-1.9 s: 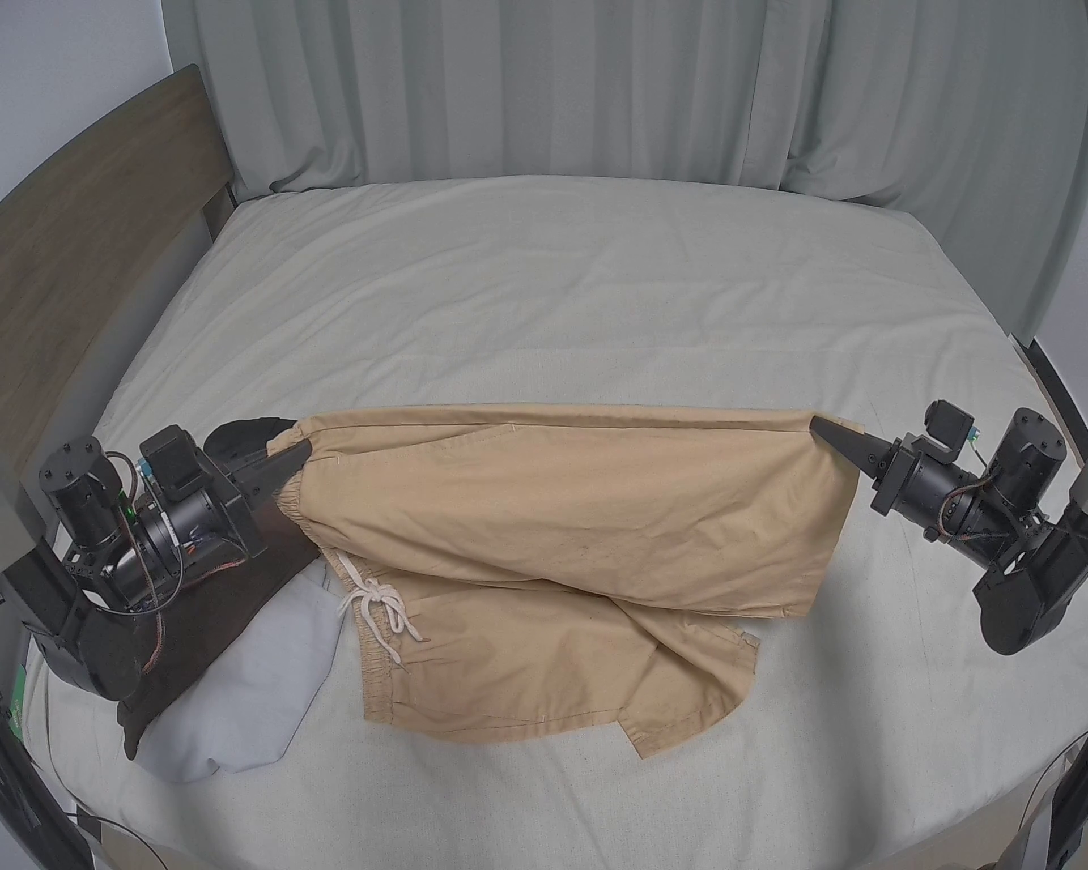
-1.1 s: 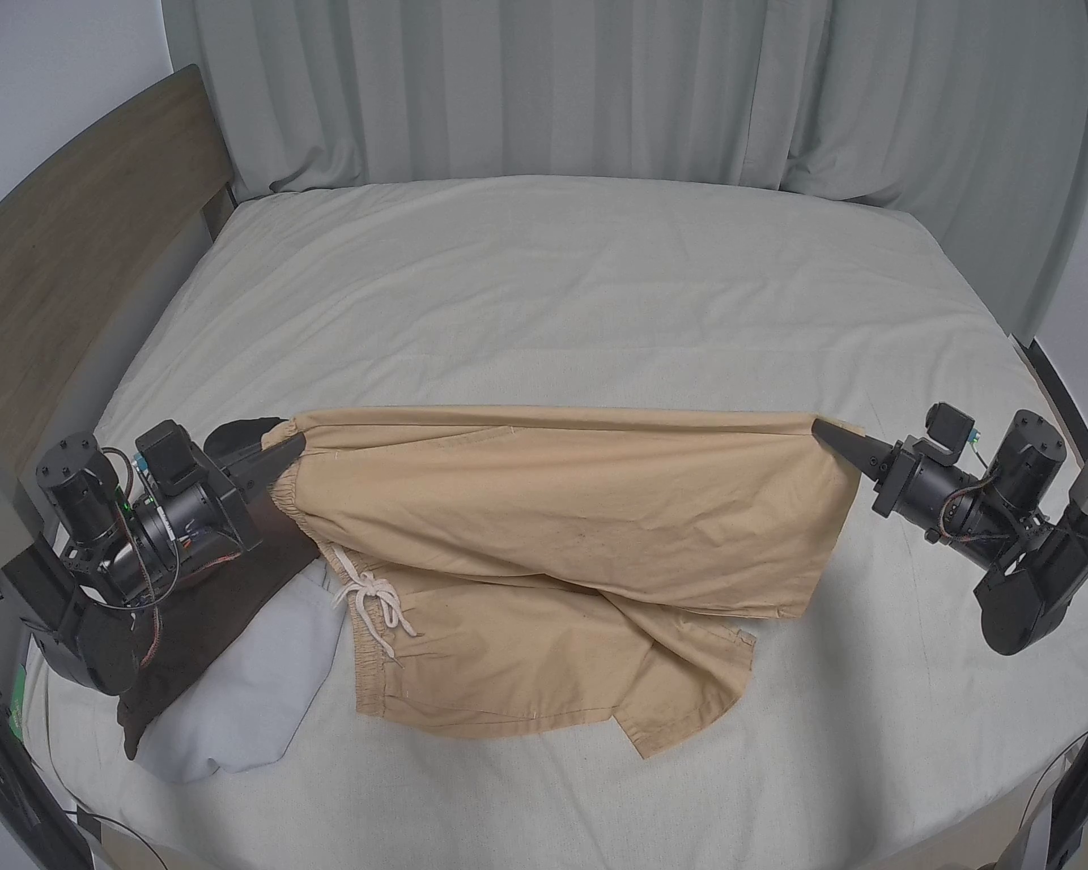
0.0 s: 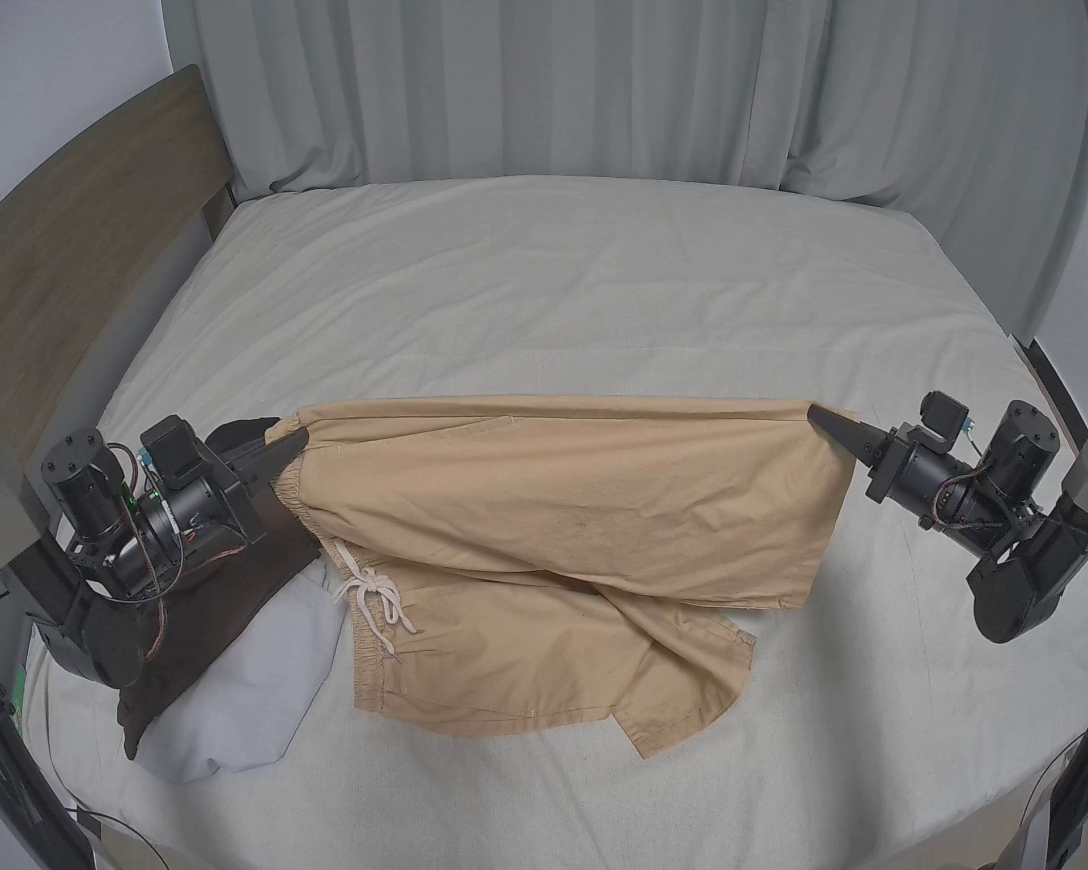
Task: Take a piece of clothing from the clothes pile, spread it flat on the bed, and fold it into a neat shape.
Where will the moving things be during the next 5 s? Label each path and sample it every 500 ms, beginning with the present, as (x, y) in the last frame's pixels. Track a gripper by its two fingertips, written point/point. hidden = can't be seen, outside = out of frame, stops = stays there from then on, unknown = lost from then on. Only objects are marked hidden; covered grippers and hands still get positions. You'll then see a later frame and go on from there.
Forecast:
robot's left gripper: (299, 433)/(302, 435) (313, 434)/(316, 436) (321, 424)/(324, 425) (331, 420)/(334, 421) (343, 401)/(346, 401) (353, 405)/(356, 404) (354, 404)/(357, 404) (338, 414)/(382, 399) (341, 468)/(386, 458) (315, 497)/(337, 534) (275, 499)/(288, 582)
robot's right gripper: (816, 407)/(817, 406) (804, 374)/(806, 374) (784, 374)/(786, 373) (769, 367)/(771, 366) (758, 352)/(760, 351) (749, 345)/(751, 345) (746, 346)/(748, 345) (729, 353)/(767, 352) (731, 411)/(769, 411) (753, 459)/(791, 451) (747, 536)/(785, 495)

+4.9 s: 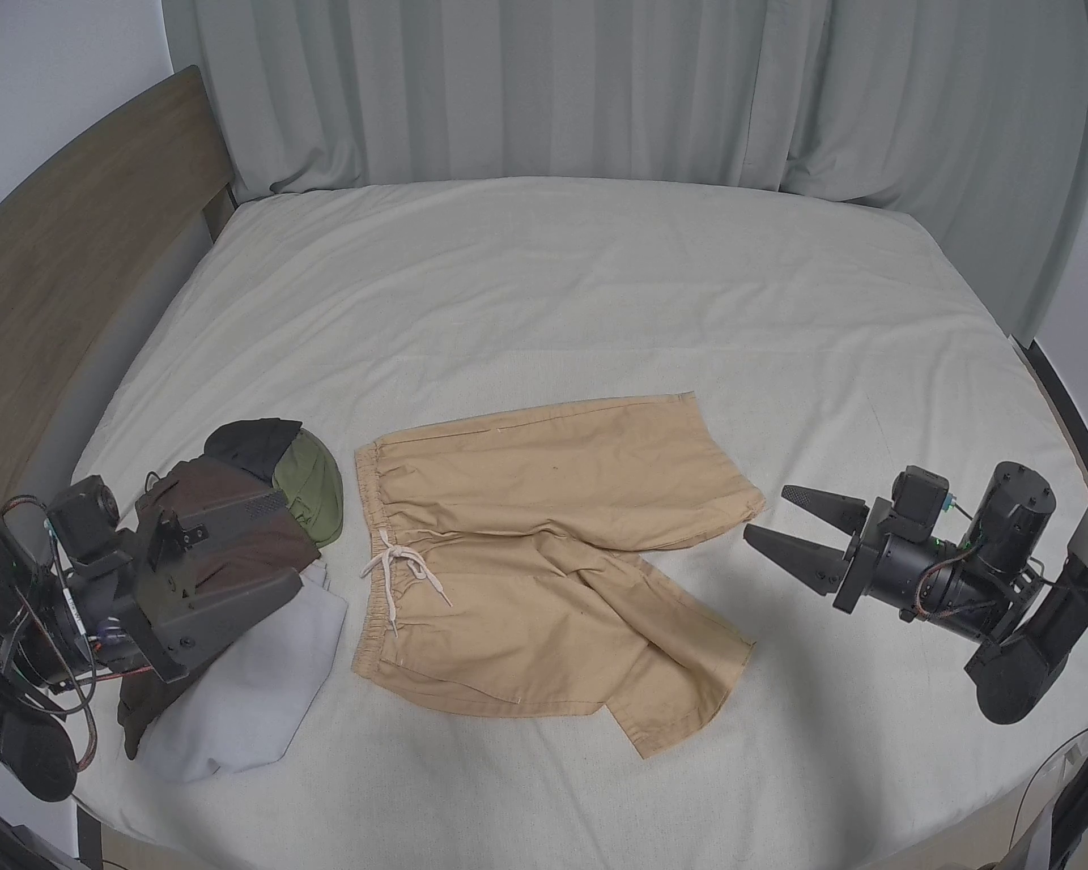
robot's left gripper: (280, 499)/(291, 578) (275, 506)/(303, 597) (289, 535)/(331, 635) (295, 550)/(335, 643) (296, 554)/(336, 646) (296, 554)/(336, 646) (297, 551)/(337, 642) (297, 552)/(337, 643) (298, 554)/(338, 646) stops
robot's right gripper: (750, 527)/(787, 489) (739, 551)/(778, 509) (729, 610)/(768, 572) (731, 655)/(770, 628) (735, 668)/(773, 662) (729, 651)/(762, 665) (723, 638)/(757, 658) (722, 610)/(750, 642) (735, 628)/(737, 630) (735, 629)/(737, 630) (746, 610)/(748, 611)

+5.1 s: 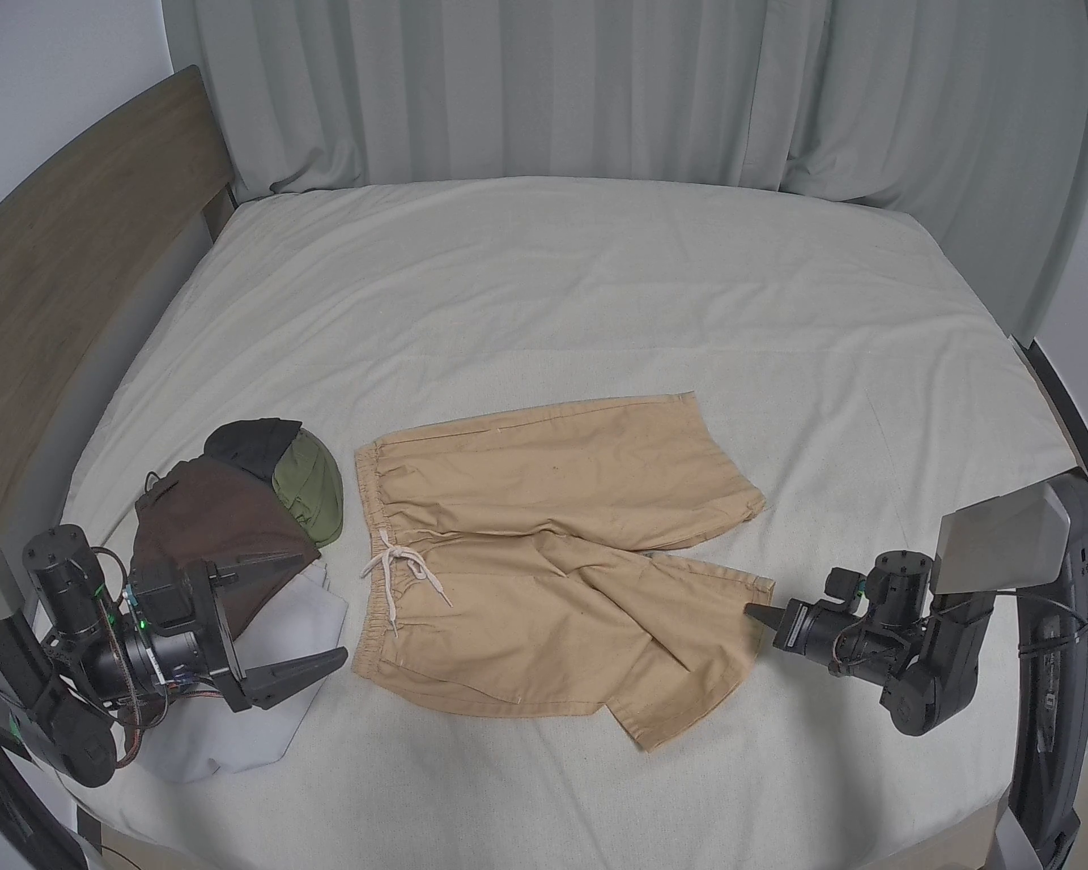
robot's right gripper: (749, 604)/(751, 605) (748, 576)/(750, 577) (749, 547)/(751, 547) (753, 535)/(755, 535) (754, 538)/(756, 538) (740, 538)/(771, 538) (729, 605)/(774, 599) (715, 655)/(759, 638) (696, 683)/(741, 661) (672, 699)/(719, 675) (687, 691)/(705, 682)

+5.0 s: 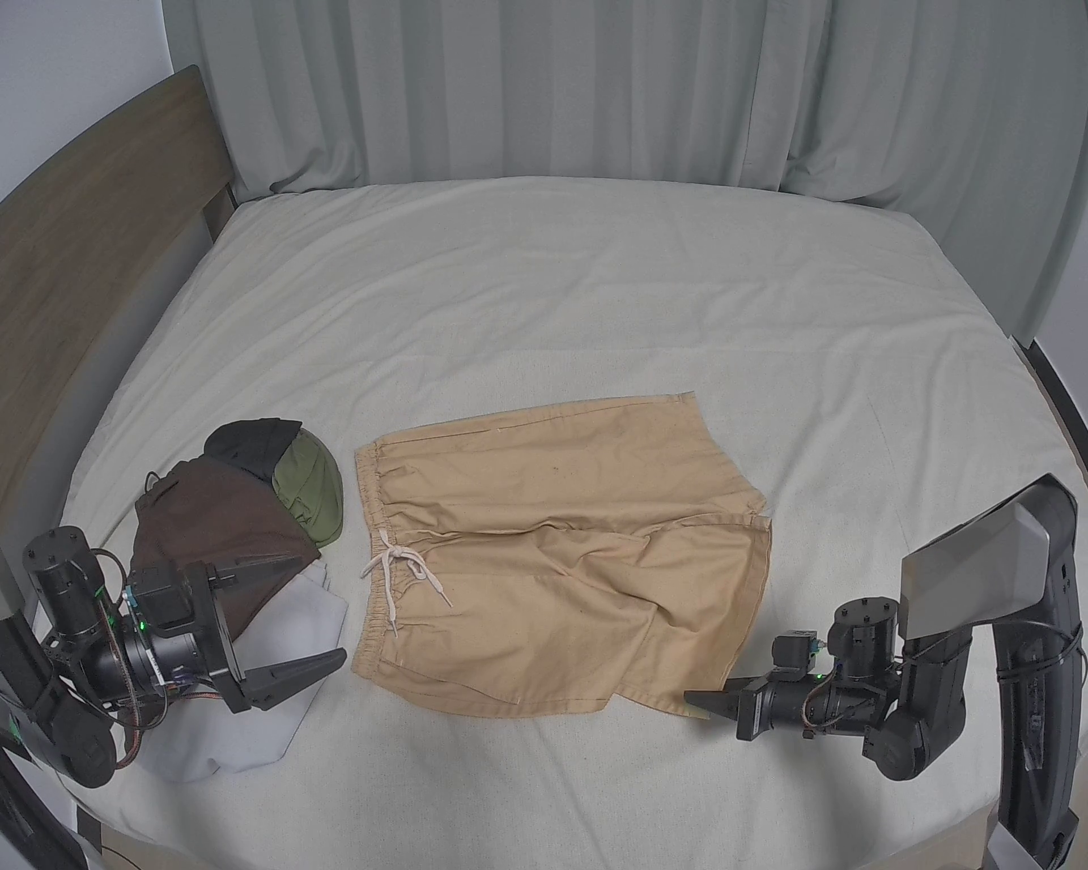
robot's left gripper: (301, 562)/(341, 653) (301, 563)/(341, 654) (302, 564)/(341, 654) (302, 565)/(342, 655) (302, 566)/(342, 657) (302, 567)/(342, 658) (306, 569)/(345, 661) (308, 595)/(345, 669) (310, 637)/(344, 680) (316, 658)/(347, 666) (339, 665)/(376, 655)
robot's right gripper: (687, 691)/(705, 682) (696, 687)/(698, 686) (699, 687)/(701, 686) (736, 688)/(739, 687) (772, 673)/(775, 672) (778, 671)/(780, 670) (757, 653)/(797, 632) (753, 639)/(787, 604) (749, 643)/(783, 606) (746, 651)/(781, 614) (747, 652)/(782, 615)

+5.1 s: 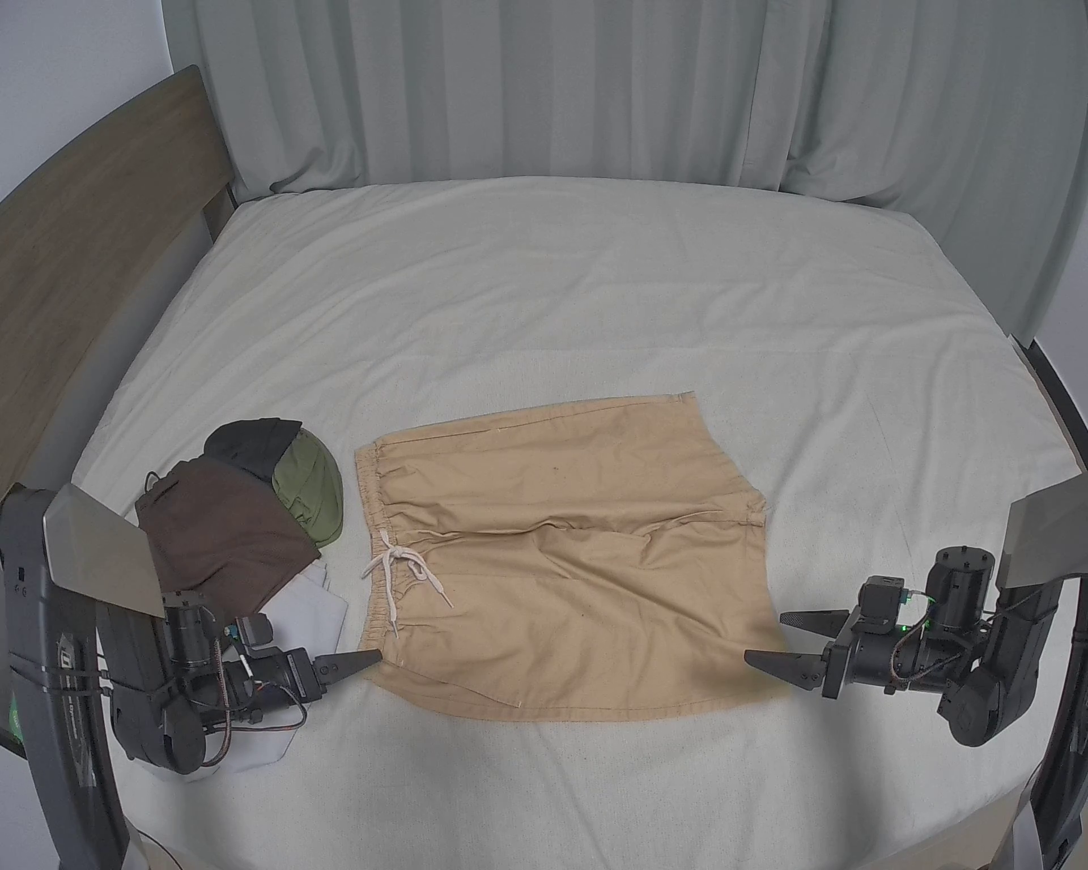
khaki drawstring shorts: (568, 561) (568, 561) (568, 561) (568, 561) (568, 561) (568, 561) (568, 561) (568, 566) (567, 580) (566, 594) (566, 602)
robot's left gripper: (341, 667)/(380, 657) (352, 666)/(393, 652) (376, 660)/(382, 658) (378, 661)/(381, 659) (378, 661)/(381, 660) (378, 661)/(381, 660) (378, 662)/(381, 660) (378, 662)/(381, 661) (377, 688)/(380, 688) (358, 724)/(361, 725) (359, 749)/(362, 751)
robot's right gripper: (747, 652)/(783, 615) (747, 652)/(783, 616) (747, 654)/(782, 618) (757, 666)/(794, 636) (760, 685)/(800, 663) (748, 688)/(788, 672) (765, 683)/(769, 682) (766, 684)/(768, 683) (768, 695)/(771, 694) (779, 715)/(781, 713) (786, 742)/(788, 740)

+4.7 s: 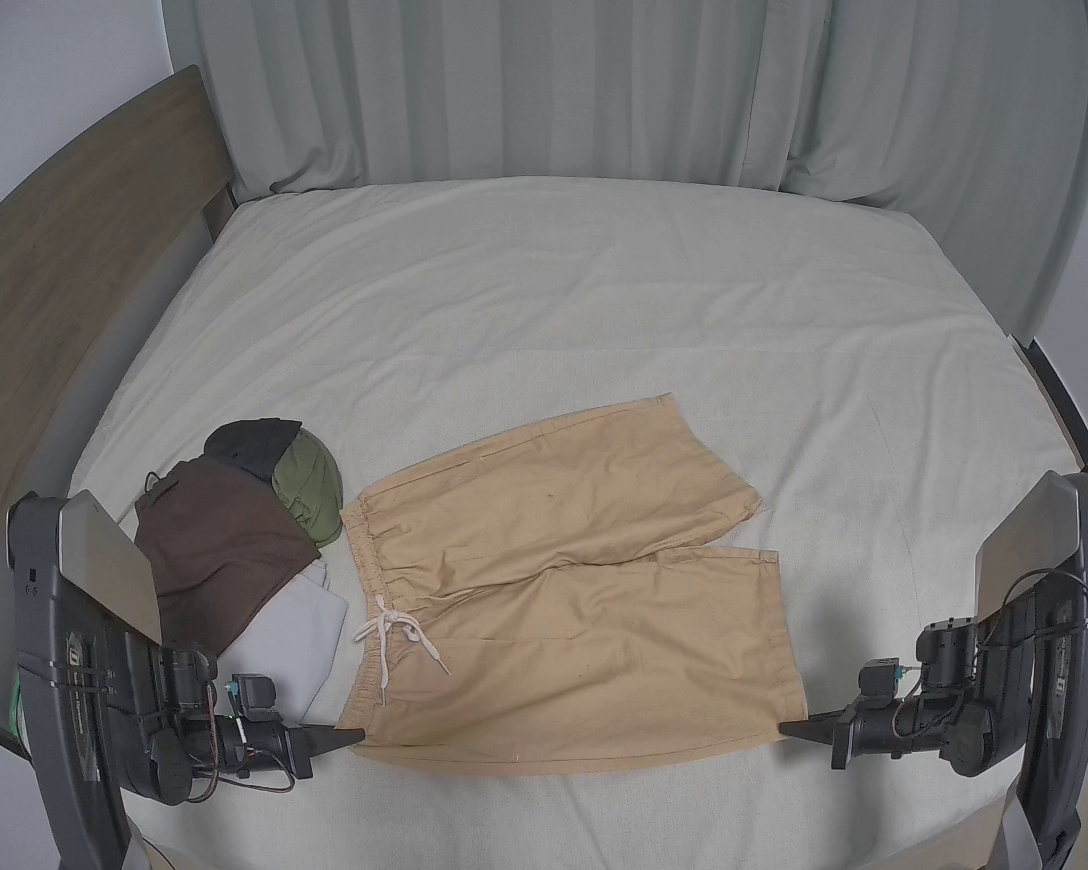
khaki drawstring shorts: (566, 600) (565, 603) (565, 606) (564, 603) (564, 592) (564, 570) (564, 557) (564, 544) (562, 532) (560, 522) (557, 515)
robot's left gripper: (358, 735)/(361, 736) (361, 755)/(364, 757) (362, 746)/(365, 748) (362, 716)/(365, 718) (361, 696)/(363, 698) (352, 655)/(354, 656) (349, 642)/(351, 643) (347, 633)/(350, 634) (340, 605)/(343, 605) (335, 583)/(338, 583) (329, 574)/(332, 574)
robot's right gripper: (784, 724)/(786, 722) (787, 746)/(789, 744) (785, 729)/(787, 727) (783, 678)/(785, 676) (786, 658)/(788, 656) (791, 616)/(793, 615) (793, 587)/(795, 586) (790, 530)/(792, 529) (775, 465)/(776, 465) (768, 427)/(770, 427) (757, 393)/(759, 393)

